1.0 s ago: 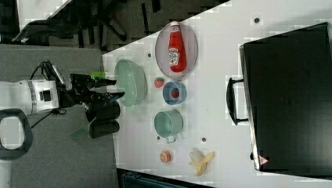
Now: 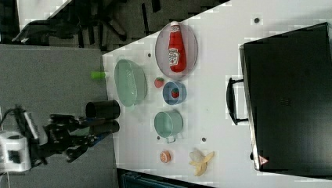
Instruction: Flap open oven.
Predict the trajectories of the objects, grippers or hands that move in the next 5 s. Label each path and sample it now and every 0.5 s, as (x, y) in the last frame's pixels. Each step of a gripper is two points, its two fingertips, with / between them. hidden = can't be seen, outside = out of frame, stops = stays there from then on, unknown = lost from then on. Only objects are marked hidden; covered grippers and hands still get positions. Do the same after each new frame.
oven door with black handle: (243, 101) (243, 101) (243, 101) (243, 101) (243, 101) (243, 101) (243, 101) (239, 100) (237, 100) stops
robot gripper: (104, 121)/(110, 132) (139, 120)/(143, 128) (175, 119)/(175, 123) (208, 115)/(206, 118) (237, 109)/(235, 112) (243, 106)/(241, 108) (246, 104)/(244, 105) (237, 100)/(235, 101) (231, 101)/(229, 103) (227, 104)/(225, 106) (223, 105)/(222, 107)

